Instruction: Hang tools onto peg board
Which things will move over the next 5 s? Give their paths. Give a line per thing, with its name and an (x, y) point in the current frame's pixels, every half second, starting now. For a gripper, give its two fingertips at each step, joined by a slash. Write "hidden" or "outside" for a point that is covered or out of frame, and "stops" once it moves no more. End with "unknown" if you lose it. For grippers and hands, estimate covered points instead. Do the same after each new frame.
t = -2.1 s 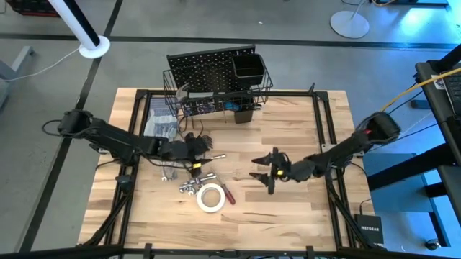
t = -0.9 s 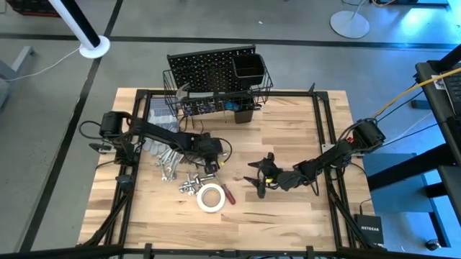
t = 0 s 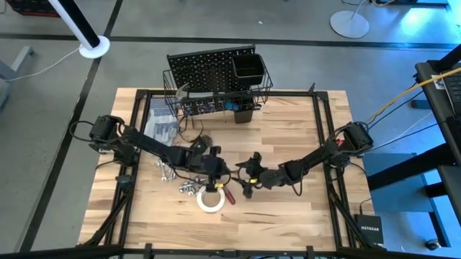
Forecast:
silver metal socket: (230, 171) (232, 169) (233, 165) (246, 131) (255, 70) (250, 63) (248, 66) stops
robot's left gripper: (229, 171)/(229, 172) (230, 171)/(230, 172) (222, 166)/(222, 173) (206, 160)/(206, 167) (204, 160)/(204, 167) (203, 161)/(204, 168) (203, 162)/(203, 169) (205, 161)/(205, 168) (219, 175)/(217, 183) (233, 191)/(230, 198) (231, 191)/(228, 197)
robot's right gripper: (231, 177)/(235, 165) (232, 172)/(234, 168) (236, 167)/(237, 163) (246, 131)/(247, 127) (258, 65)/(261, 62) (245, 63)/(249, 58) (256, 83)/(262, 71) (257, 159)/(257, 146) (250, 192)/(252, 180) (252, 205)/(254, 194) (253, 209)/(255, 198)

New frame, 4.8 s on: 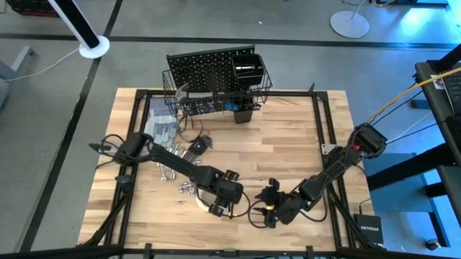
red-handled screwdriver: hidden hidden hidden hidden (217, 179) (219, 176) (220, 173) (220, 165) (217, 140) (206, 125) (204, 116)
robot's left gripper: (233, 193)/(230, 200) (231, 190)/(229, 195) (236, 186)/(235, 191) (224, 176)/(224, 181) (223, 176)/(222, 181) (224, 172)/(224, 176) (224, 173)/(223, 178) (202, 172)/(202, 183) (182, 162)/(185, 171) stops
robot's right gripper: (253, 208)/(255, 197) (252, 207)/(255, 196) (257, 202)/(260, 191) (245, 198)/(248, 186) (228, 182)/(228, 170) (216, 178)/(216, 166) (216, 175)/(216, 169) (223, 169)/(225, 163) (211, 140)/(214, 135) (200, 122)/(203, 118) (199, 116)/(203, 112)

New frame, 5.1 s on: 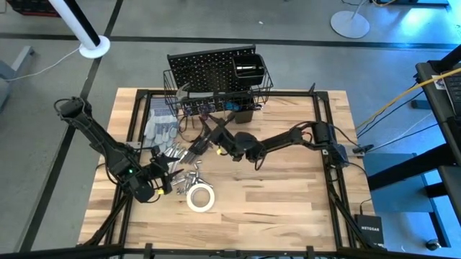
red-handled screwdriver: (204, 114) (206, 111) (204, 111) (199, 113) (195, 112) (191, 112) (191, 112) (190, 112) (189, 112) hidden hidden
robot's left gripper: (181, 160)/(184, 169) (181, 160)/(184, 170) (181, 160)/(184, 170) (181, 160)/(184, 170) (181, 160)/(184, 170) (181, 160)/(184, 170) (181, 144)/(186, 153) (197, 134)/(200, 140) (196, 115)/(201, 123) (197, 109)/(202, 119) (199, 111)/(202, 116)

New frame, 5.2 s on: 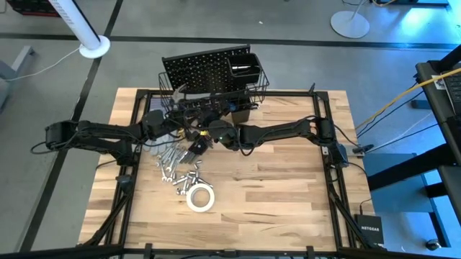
robot's left gripper: (200, 112)/(201, 114) (200, 111)/(201, 113) (198, 109)/(200, 112) (199, 110)/(200, 112) (197, 110)/(198, 113) (196, 113)/(200, 121) (187, 124)/(189, 134) (190, 154)/(189, 164) (191, 164)/(191, 174) (196, 184)/(196, 191) (194, 185)/(196, 192)
robot's right gripper: (194, 114)/(200, 109) (194, 116)/(201, 110) (194, 118)/(200, 111) (195, 118)/(202, 111) (195, 118)/(201, 112) (194, 120)/(201, 114) (194, 134)/(199, 126) (208, 172)/(209, 163) (218, 183)/(218, 174) (242, 182)/(242, 173) (240, 181)/(241, 173)

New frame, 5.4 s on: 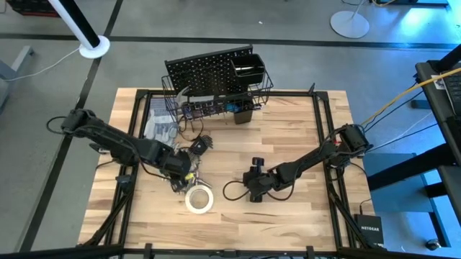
white tape roll: (199, 199) (199, 199) (199, 199) (201, 204) (200, 204) (201, 179) (202, 154) (202, 129) (185, 68) (186, 66) (184, 70)
robot's left gripper: (178, 171)/(181, 178) (178, 168)/(182, 173) (199, 179)/(201, 186) (202, 185)/(203, 193) (200, 188)/(200, 195) (200, 188)/(200, 195) (204, 169)/(205, 173) (198, 106)/(201, 110) (173, 46)/(178, 50) (176, 49)/(180, 53) (176, 51)/(181, 58)

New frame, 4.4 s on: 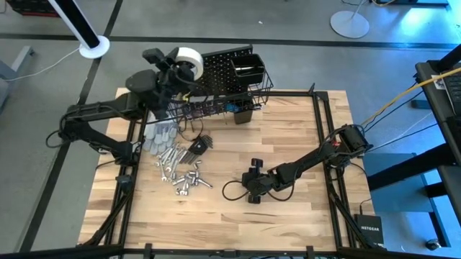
white tape roll: (187, 65) (184, 70) (184, 70) (184, 78) (186, 86) (192, 88) (193, 85) (192, 81) stops
robot's left gripper: (177, 48)/(180, 51) (177, 51)/(180, 58) (174, 49)/(182, 59) (172, 53)/(181, 64) (177, 67)/(184, 77) (182, 77)/(188, 88) (181, 67)/(188, 77) (180, 60)/(188, 71) (189, 127)/(189, 141) (187, 167)/(189, 177) (191, 158)/(197, 167)

